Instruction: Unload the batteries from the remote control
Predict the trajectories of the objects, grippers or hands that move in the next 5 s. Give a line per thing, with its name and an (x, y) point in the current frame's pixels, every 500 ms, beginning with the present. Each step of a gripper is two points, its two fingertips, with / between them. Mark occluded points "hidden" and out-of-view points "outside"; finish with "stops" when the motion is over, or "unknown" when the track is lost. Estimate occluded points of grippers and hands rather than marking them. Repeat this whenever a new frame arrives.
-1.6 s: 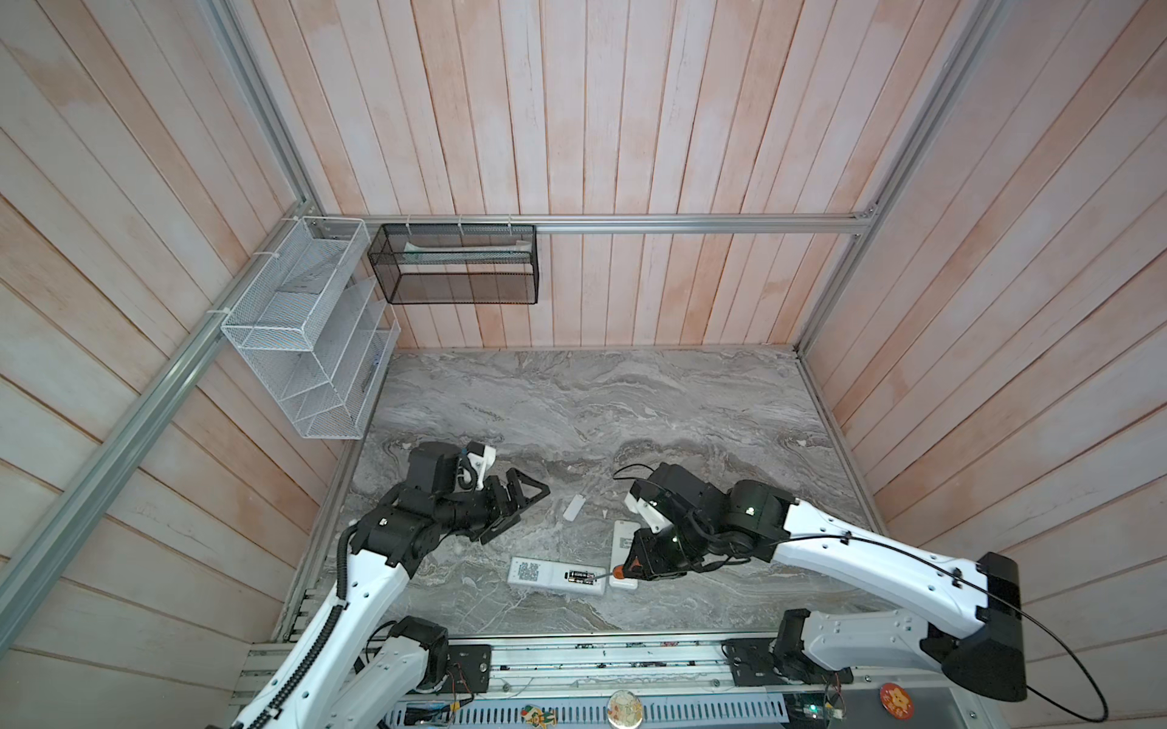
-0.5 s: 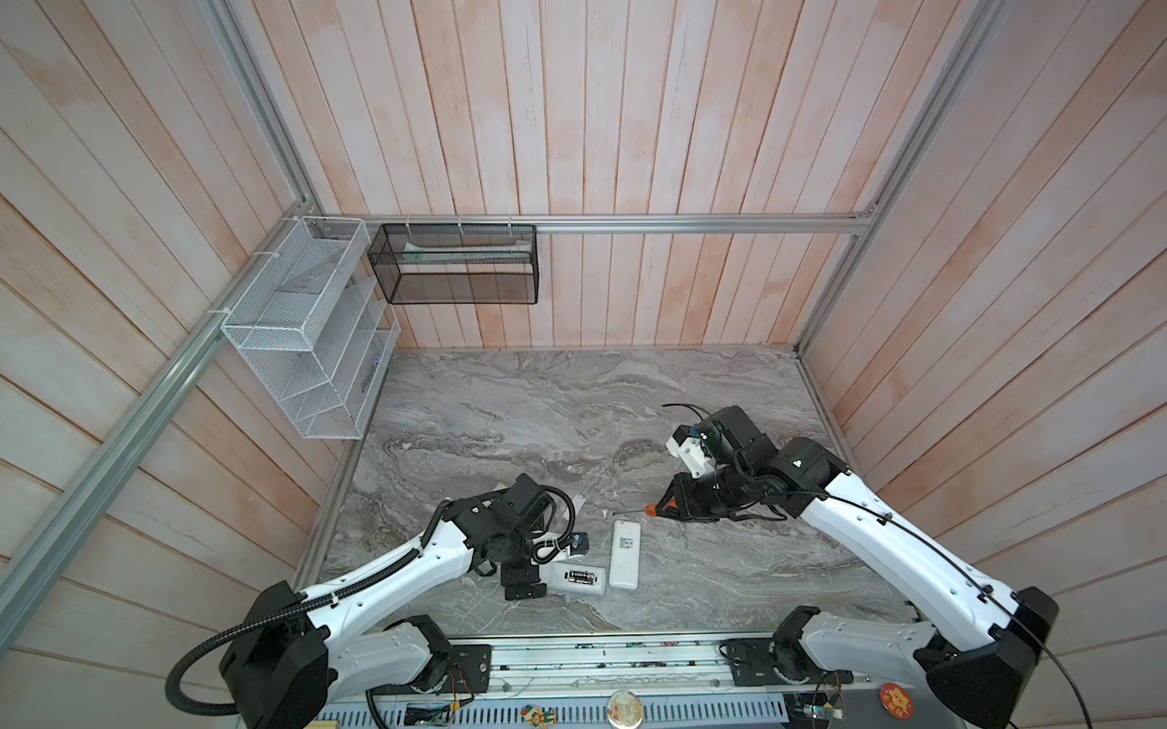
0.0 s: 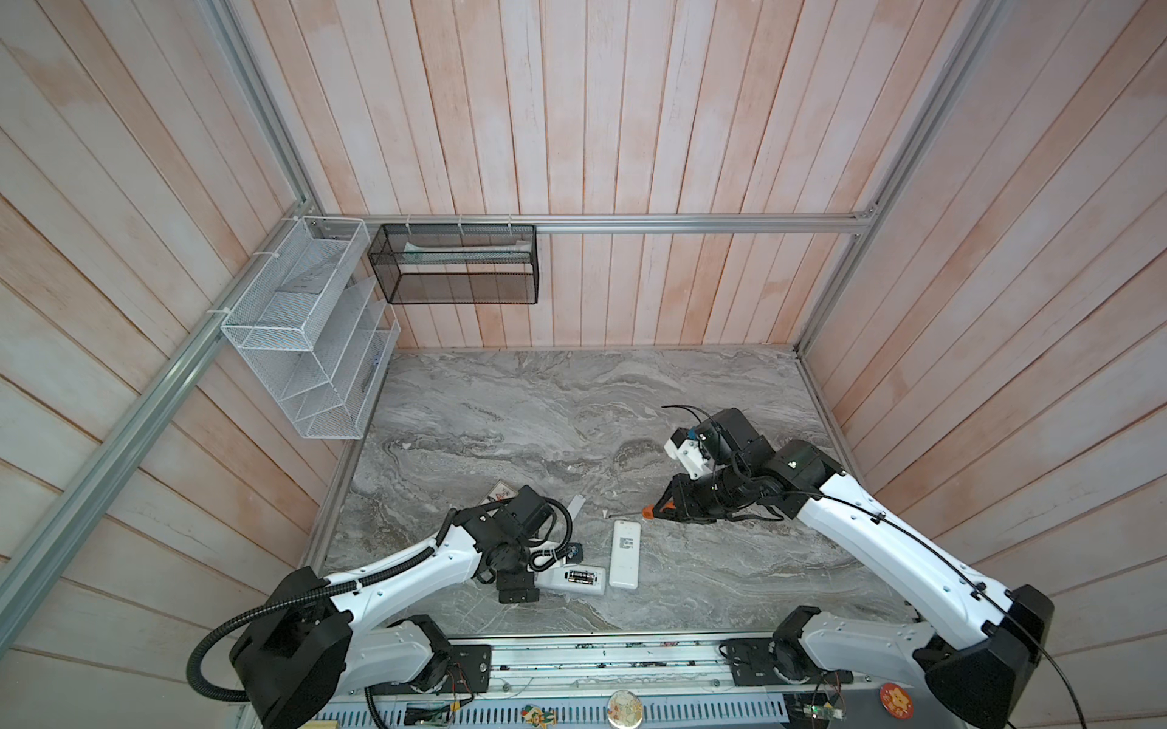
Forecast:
orange-handled screwdriver: (647, 512) (651, 510) (655, 508) (660, 508) (665, 508) (671, 512) (676, 525) (673, 535) (662, 539) (647, 547) (647, 549)
long white remote with open battery compartment: (556, 576) (558, 574) (561, 572) (575, 570) (589, 568) (599, 567) (598, 569) (588, 569) (576, 569) stops
small black battery: (580, 574) (581, 571) (583, 568) (598, 566) (613, 563) (623, 562) (622, 563) (611, 562) (597, 561) stops
small black battery: (580, 580) (581, 576) (583, 572) (598, 570) (613, 568) (623, 567) (622, 567) (611, 566) (597, 566) stops
robot's left gripper: (533, 544)/(532, 594) (536, 557)/(536, 588) (539, 560)/(539, 586) (543, 563)/(544, 587) (559, 560)/(562, 584) (572, 559)/(575, 591) (565, 566)/(567, 589) (555, 565)/(558, 589) (541, 564)/(544, 588) stops
robot's right gripper: (655, 513)/(665, 514) (659, 512)/(669, 513) (662, 511)/(671, 512) (664, 512)/(674, 512) (671, 509)/(681, 510) (678, 513)/(688, 513) (683, 529)/(693, 528) (682, 534)/(692, 533) (665, 540)/(675, 538) (654, 549)/(663, 545) (655, 552)/(663, 547)

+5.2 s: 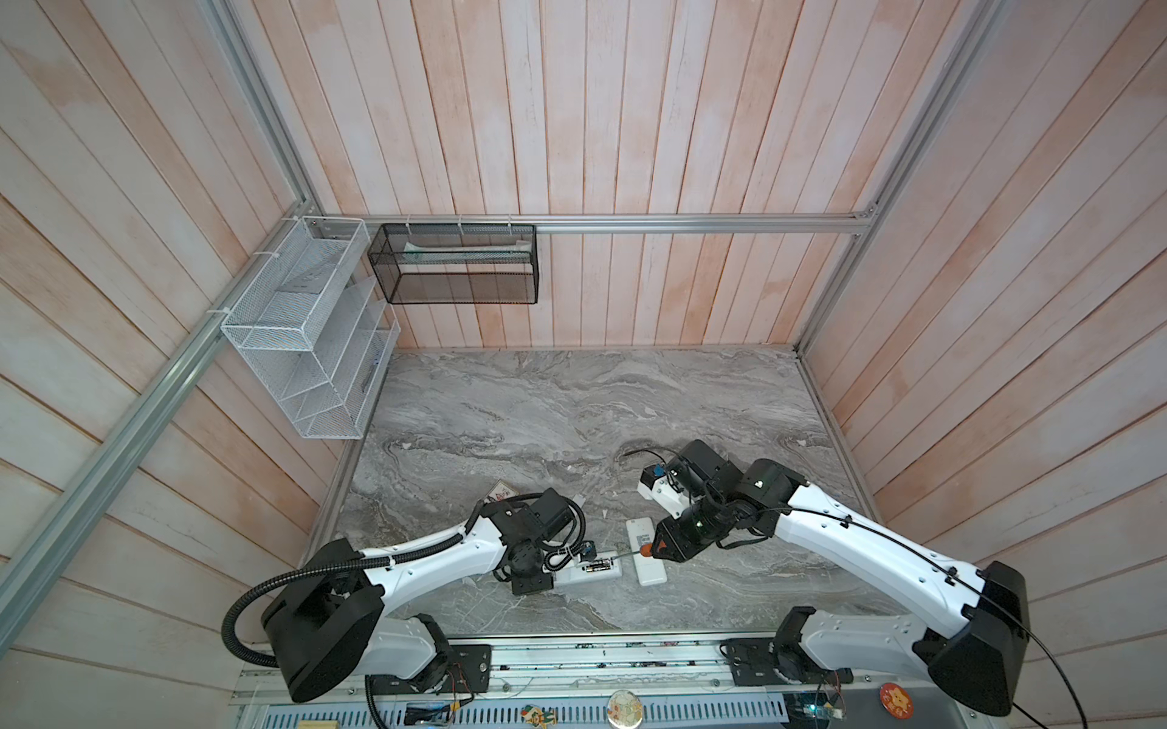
robot's right gripper: (654, 553)/(662, 548) (656, 560)/(665, 554) (656, 560)/(663, 555) (650, 563)/(658, 558) (638, 548)/(646, 543) (637, 545)/(645, 540) (654, 564)/(663, 559) (651, 566)/(659, 561) (644, 568)/(654, 566) (636, 565)/(644, 565) (636, 555)/(645, 554)

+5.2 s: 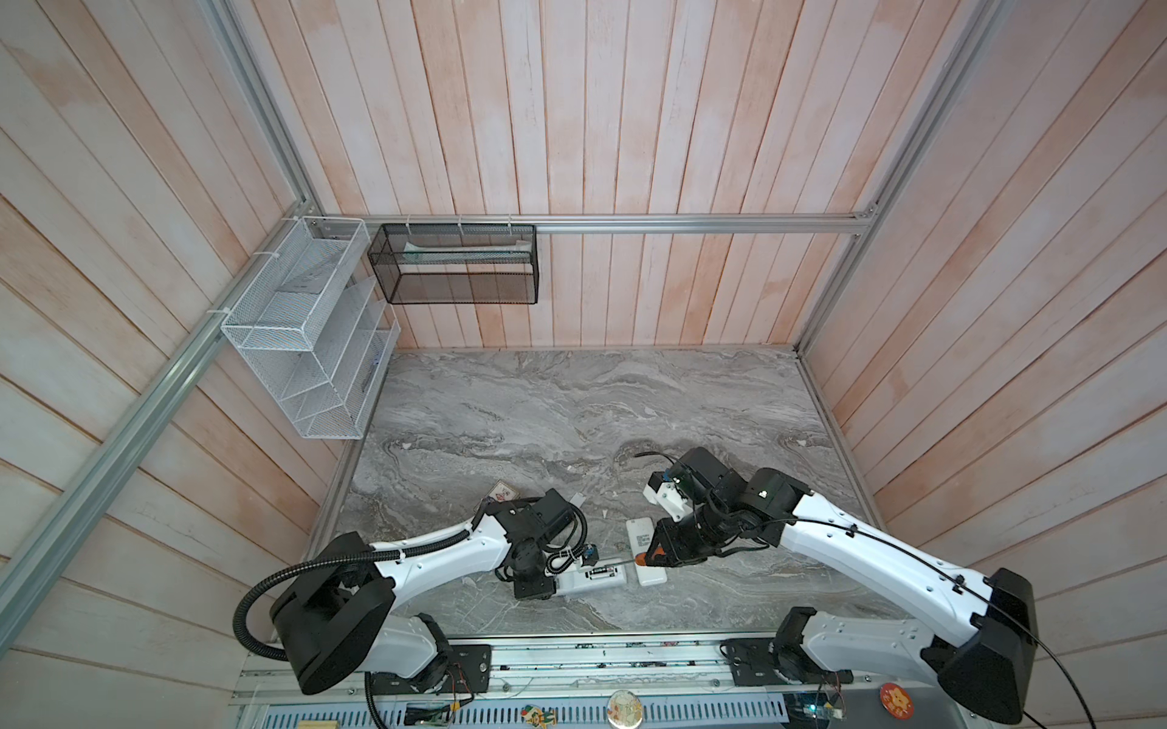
orange-handled screwdriver: (642, 558) (645, 565) (644, 567) (642, 581) (638, 578) (629, 561) (646, 548) (652, 530) (658, 492) (660, 483) (655, 477)
long white remote with open battery compartment: (578, 578) (578, 578) (578, 578) (578, 576) (578, 574) (583, 565) (587, 560) (586, 558) stops
small black battery: (600, 574) (600, 574) (600, 574) (600, 570) (600, 569) (605, 556) (603, 528) (598, 508) stops
robot's left gripper: (544, 573)/(546, 597) (544, 573)/(546, 597) (544, 574)/(546, 597) (543, 577)/(548, 599) (543, 576)/(548, 599) (549, 570)/(555, 590) (553, 566)/(559, 586) (549, 563)/(556, 583) (547, 557)/(554, 578) (541, 526)/(556, 571) (537, 478)/(571, 515)
robot's right gripper: (647, 561)/(656, 560) (651, 567)/(661, 566) (649, 568)/(659, 568) (649, 589)/(658, 588) (643, 584)/(652, 583) (634, 566)/(643, 564) (654, 550)/(664, 548) (655, 526)/(665, 525) (663, 499)/(672, 499) (666, 489)/(676, 491) (660, 483)/(670, 484)

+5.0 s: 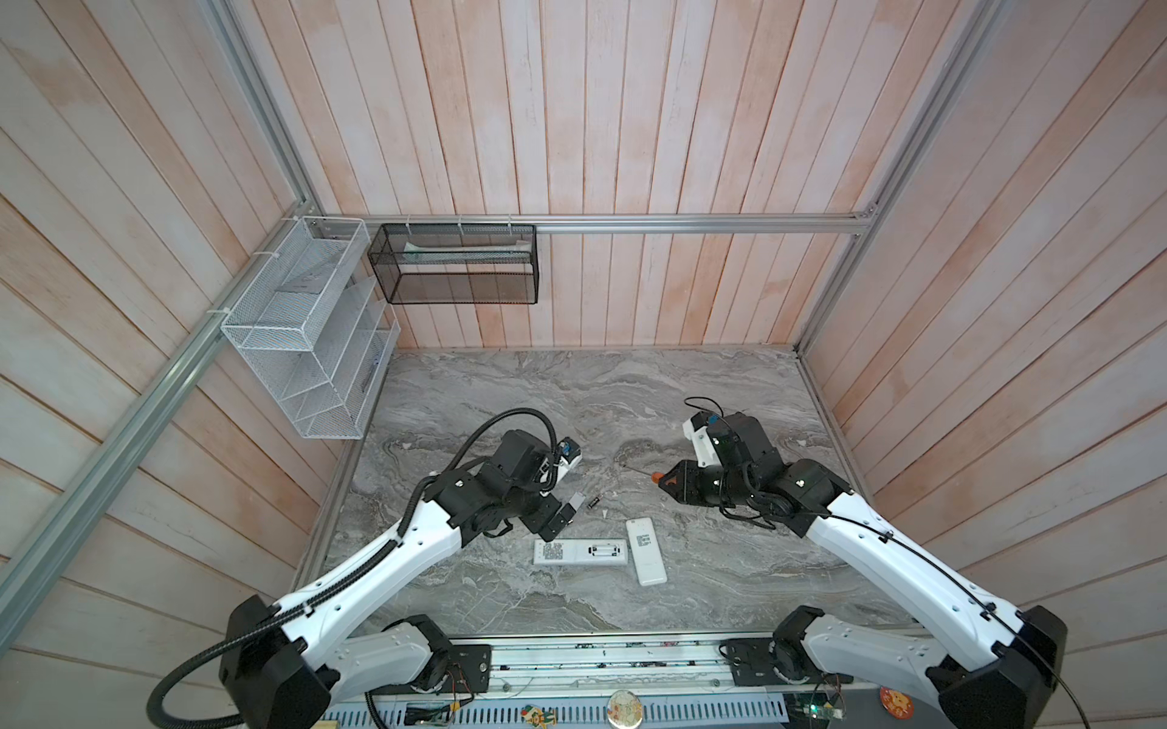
orange-handled screwdriver: (655, 477) (644, 452) (613, 461) (606, 465) (598, 467) (598, 471) (601, 477) (603, 484) (637, 473) (673, 487) (693, 503)
robot's left gripper: (537, 478)/(571, 515) (549, 478)/(573, 462) (591, 465)/(593, 442) (585, 454)/(585, 442) (581, 450)/(580, 447) (577, 451)/(578, 449) (593, 455)/(594, 454) (594, 458)/(595, 457) (575, 468)/(596, 444) (554, 487)/(576, 462) (547, 502)/(568, 476)
robot's right gripper: (660, 483)/(670, 484) (650, 460)/(658, 461) (621, 471)/(628, 471) (614, 476)/(621, 476) (611, 477)/(617, 476) (608, 476)/(631, 472) (597, 512)/(616, 503) (606, 512)/(614, 508) (624, 498)/(634, 495) (686, 499)/(697, 501) (686, 519)/(698, 520)

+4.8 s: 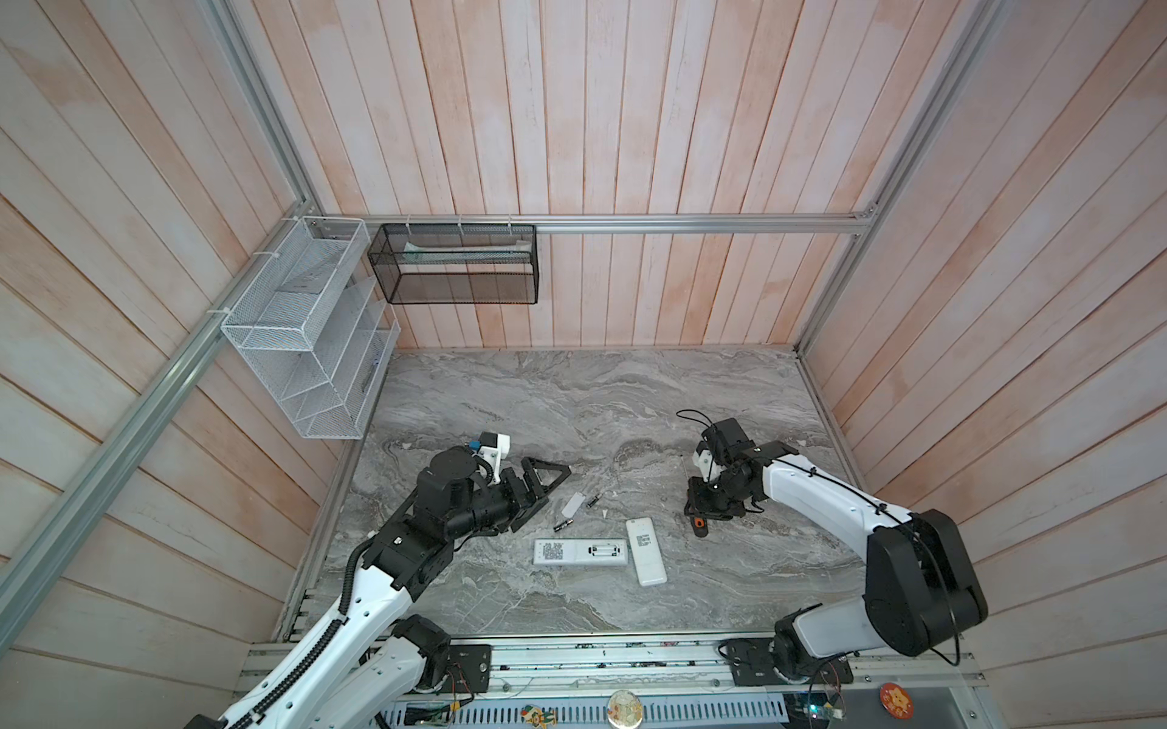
robot's right gripper: (686, 512)/(698, 514) (686, 522)/(697, 524) (683, 523)/(698, 524) (676, 521)/(704, 525) (661, 514)/(697, 517) (644, 581)/(685, 580) (637, 581)/(677, 575) (635, 580)/(671, 572) (637, 577)/(665, 569) stops

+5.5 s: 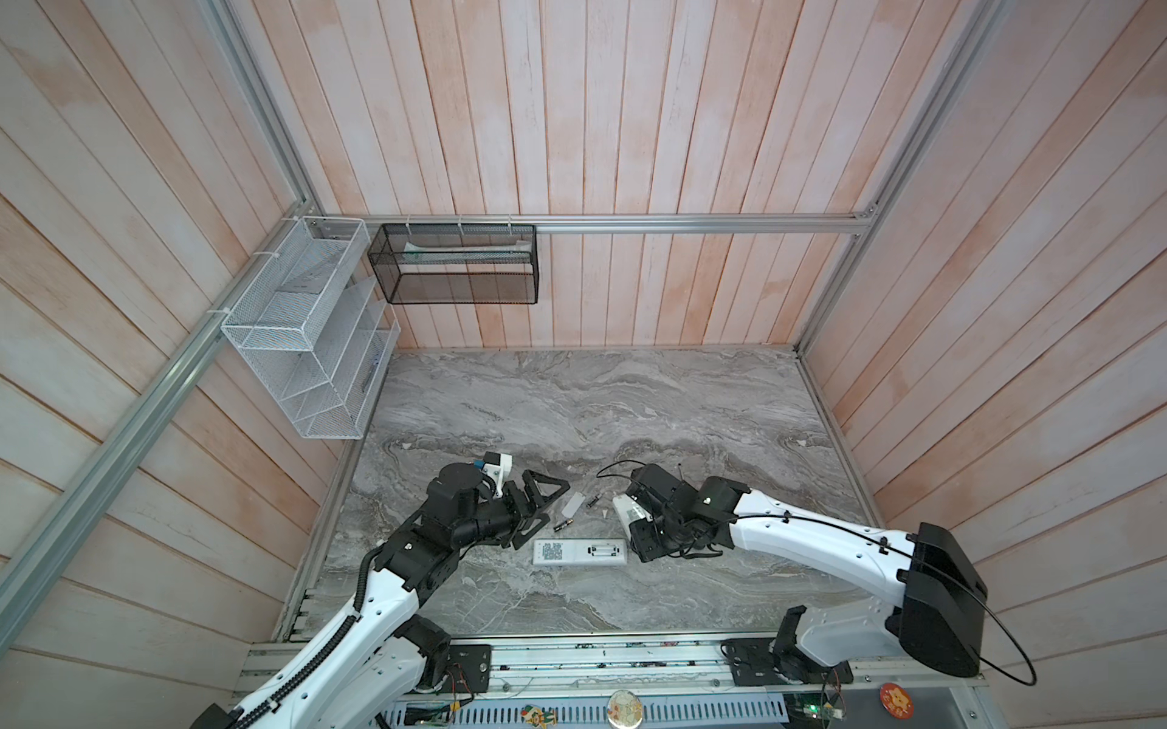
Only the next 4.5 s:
shorter white remote: (636, 525) (617, 514) (598, 503) (593, 503) (599, 502) (578, 489) (553, 472) (546, 461) stops
robot's left gripper: (549, 516)/(568, 486) (563, 511)/(581, 481) (578, 499)/(589, 480) (584, 493)/(588, 486) (591, 485)/(594, 482) (594, 467)/(596, 466) (533, 456)/(535, 452) stops
robot's right gripper: (634, 546)/(657, 538) (608, 529)/(628, 520) (597, 529)/(615, 518) (592, 530)/(611, 518) (623, 473)/(648, 472) (633, 472)/(650, 479) (616, 470)/(635, 492) (579, 466)/(595, 481) (563, 473)/(577, 484) (562, 471)/(573, 480)

